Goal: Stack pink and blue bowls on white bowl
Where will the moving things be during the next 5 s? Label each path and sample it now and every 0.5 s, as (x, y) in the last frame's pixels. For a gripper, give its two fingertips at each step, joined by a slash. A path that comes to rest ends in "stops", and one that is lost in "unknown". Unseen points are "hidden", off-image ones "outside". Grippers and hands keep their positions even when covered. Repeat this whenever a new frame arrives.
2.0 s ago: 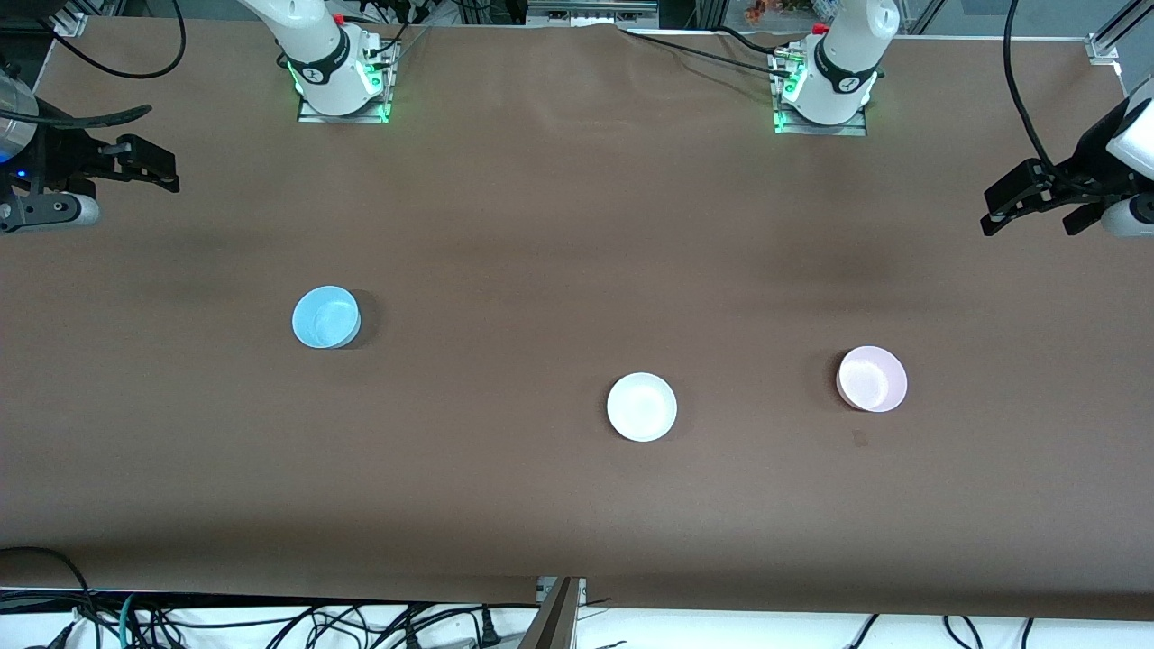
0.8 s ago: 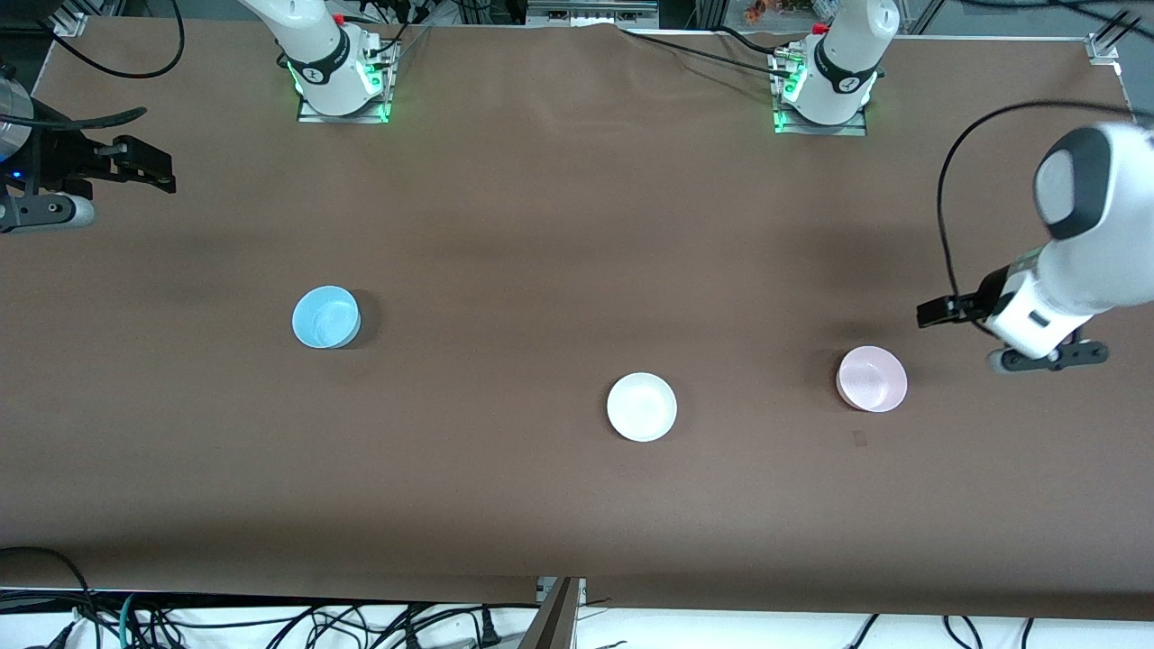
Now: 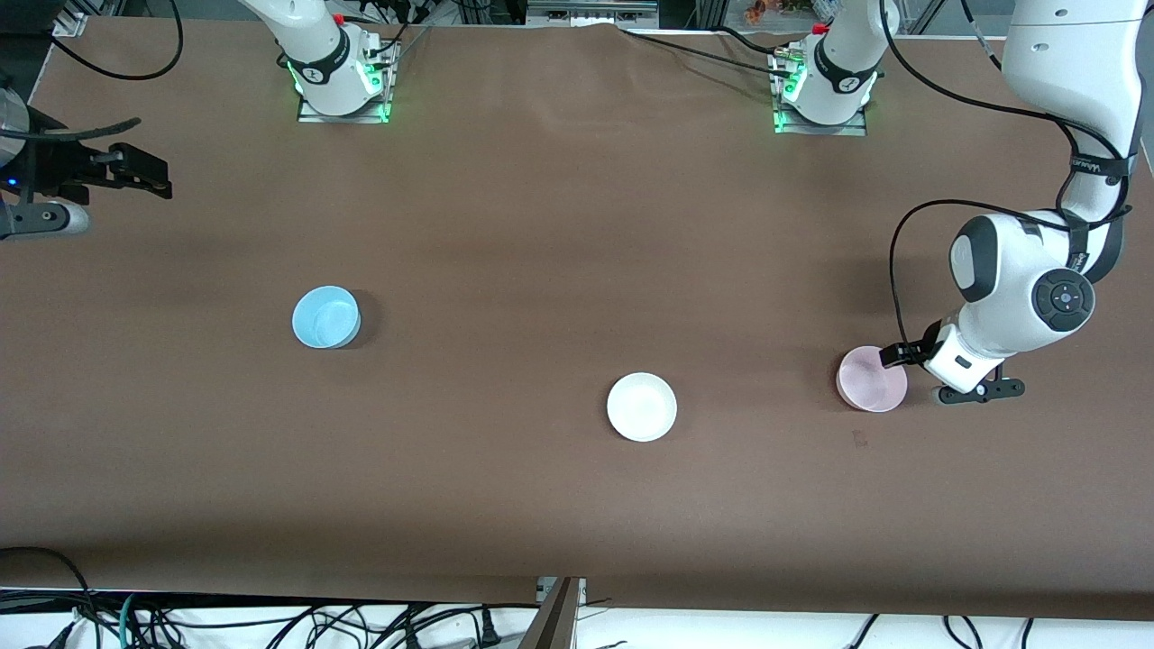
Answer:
pink bowl: (871, 379) (871, 379) (871, 379) (871, 377) (871, 372) (853, 373) (777, 369) (710, 360) (689, 375) (677, 395) (663, 408)
robot's left gripper: (886, 363)/(930, 358) (883, 366)/(922, 361) (886, 366)/(916, 363) (892, 367)/(908, 365) (900, 369)/(901, 369) (893, 365)/(894, 365) (802, 351)/(803, 350) (729, 335)/(730, 334) (703, 353)/(703, 352) (689, 371)/(690, 370) (677, 379)/(677, 378)
robot's right gripper: (90, 197)/(166, 192) (108, 224)/(177, 221) (161, 287)/(217, 287) (209, 308)/(257, 311) (239, 318)/(281, 320) (253, 321)/(293, 323) (273, 319)/(308, 318) (281, 320)/(313, 317) (298, 321)/(304, 320) (301, 324)/(302, 323) (302, 333)/(302, 333)

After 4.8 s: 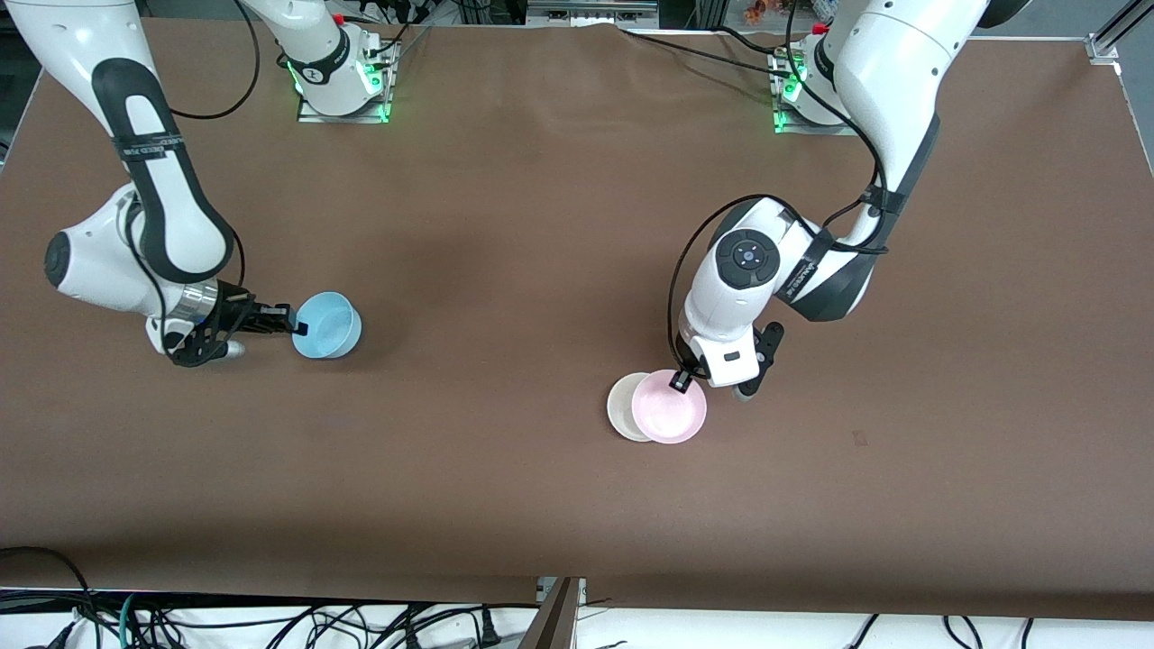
pink bowl: (669, 407) (654, 409) (646, 410) (645, 412) (644, 413) (640, 410) (634, 404) stops
blue bowl: (326, 324) (335, 324) (366, 325) (412, 329) (430, 334) (434, 334) (446, 337) (483, 344) (540, 365) (594, 383) (617, 386)
robot's left gripper: (682, 377)/(683, 376) (665, 379)/(665, 378) (658, 381)/(658, 380) (656, 385)/(657, 384) (656, 385)/(656, 384) (654, 383)/(654, 382) (644, 372)/(644, 371) (645, 383)/(651, 368) (668, 404)/(681, 369) (793, 375)/(812, 336) (947, 309)/(976, 277)
robot's right gripper: (302, 330)/(303, 330) (302, 335)/(302, 335) (341, 336)/(342, 335) (387, 336)/(388, 335) (405, 338)/(406, 338) (406, 338)/(406, 338) (415, 337)/(416, 337) (446, 343)/(447, 343) (514, 358)/(514, 358) (570, 383)/(571, 384) (605, 381)/(606, 381)

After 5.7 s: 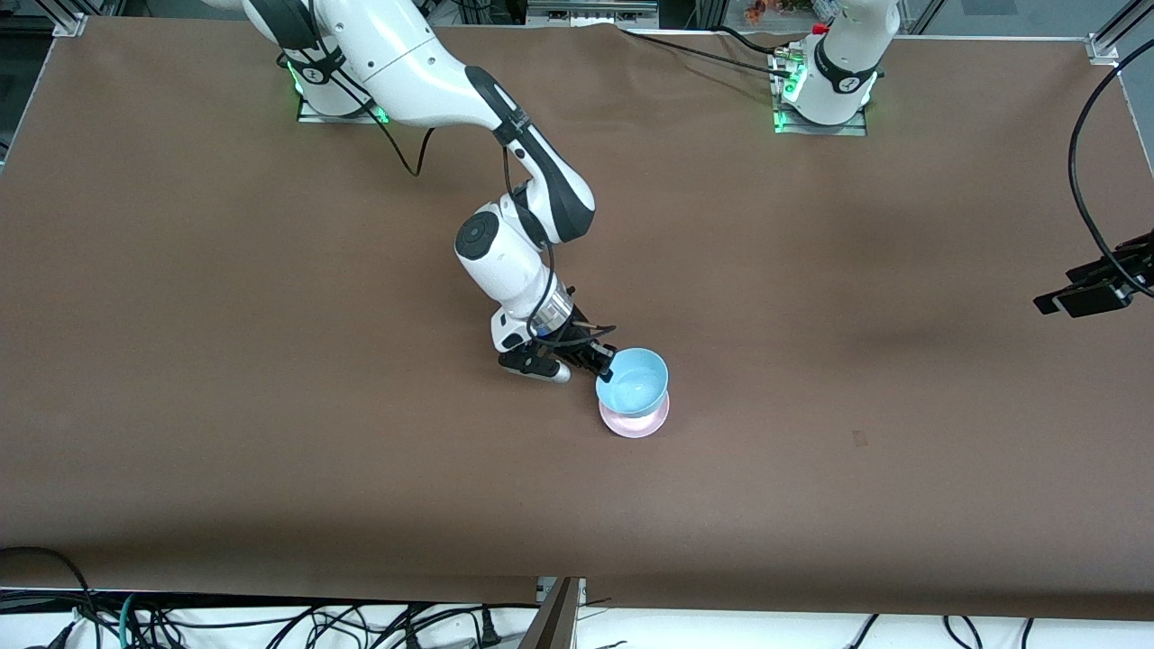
robot's left gripper: (1038, 305)/(1068, 279) (1059, 307)/(1090, 282) (1082, 314)/(1120, 291) (1085, 317)/(1129, 293) (1058, 283)/(1128, 259) (1049, 244)/(1118, 219) (1013, 258)/(1078, 236) (988, 263)/(1053, 243) (987, 253)/(1059, 247) (986, 250)/(1059, 245) (1019, 220)/(1094, 212)
robot's right gripper: (606, 379)/(607, 380) (606, 379)/(607, 379) (604, 382)/(605, 383) (601, 385)/(602, 385) (600, 385)/(601, 385) (598, 385)/(602, 386) (582, 377)/(617, 384) (495, 357)/(546, 360) (319, 321)/(376, 309) (187, 268)/(256, 251) (66, 214)/(143, 199)

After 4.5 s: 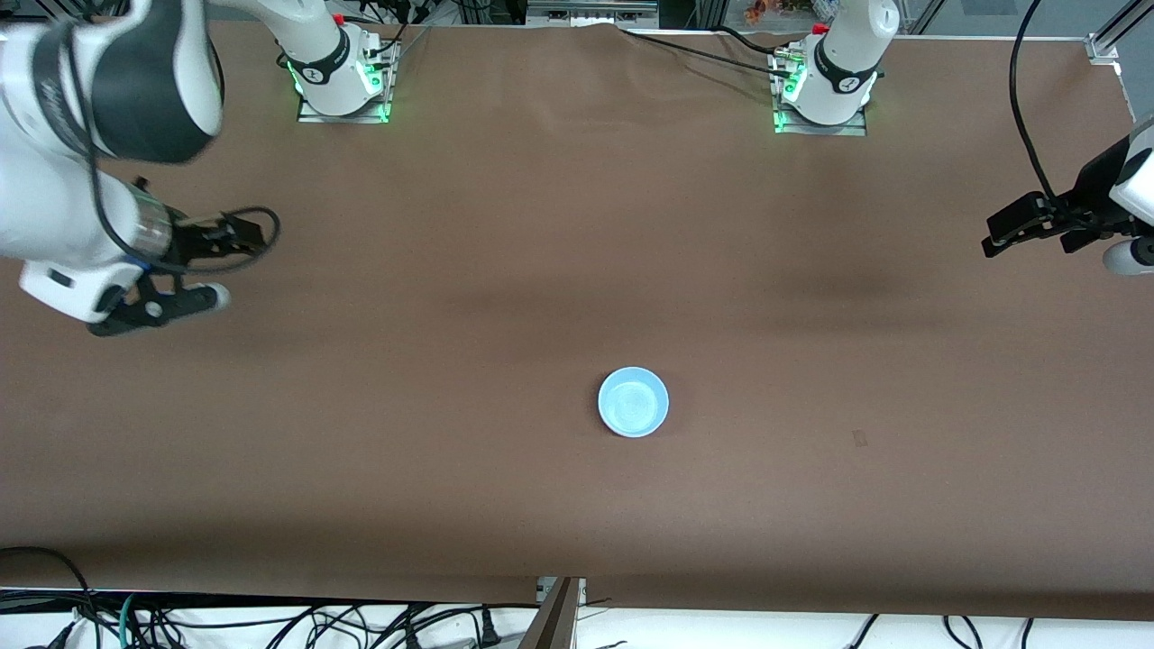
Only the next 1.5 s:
robot's left gripper: (987, 250)/(1059, 245) (1021, 219)/(1096, 211) (1003, 214)/(1073, 206) (1001, 197)/(1072, 189)
robot's right gripper: (183, 266)/(252, 250) (64, 213)/(142, 198) (97, 179)/(171, 176) (124, 177)/(197, 172)

